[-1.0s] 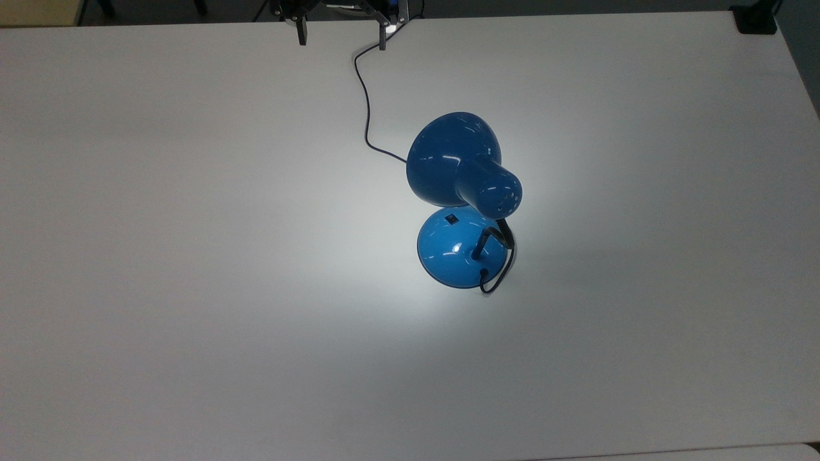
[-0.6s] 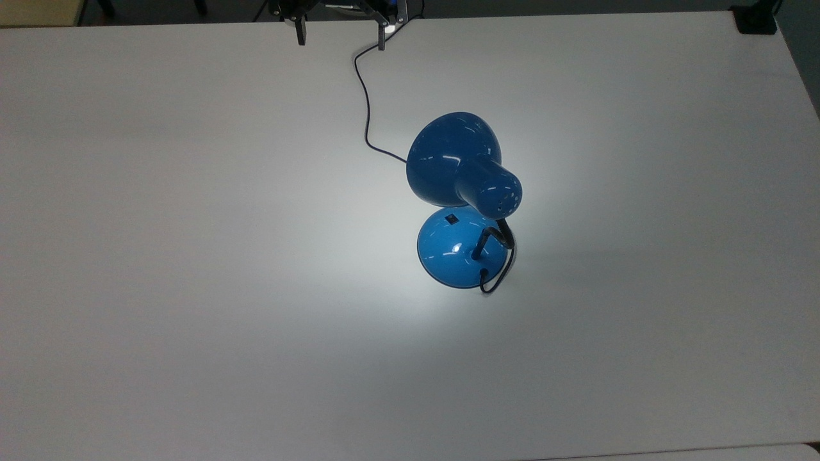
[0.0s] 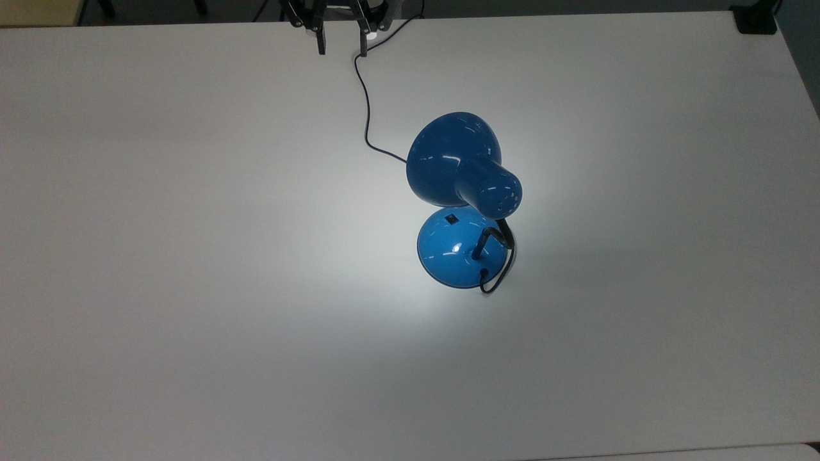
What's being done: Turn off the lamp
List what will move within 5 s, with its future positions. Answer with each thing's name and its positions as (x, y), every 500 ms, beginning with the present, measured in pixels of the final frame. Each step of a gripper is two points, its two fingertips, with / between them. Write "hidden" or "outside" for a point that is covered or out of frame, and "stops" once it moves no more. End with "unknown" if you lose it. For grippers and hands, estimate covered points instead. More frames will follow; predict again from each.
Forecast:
robot gripper: (322, 54)/(364, 56) (356, 74)/(363, 74) (409, 143)/(415, 143) (427, 190)/(432, 190) (436, 212)/(441, 212) (441, 220)/(446, 220) (442, 219)/(449, 219) (448, 218)/(454, 218) (448, 219)/(454, 219) (444, 207)/(449, 207) (409, 143)/(424, 143)

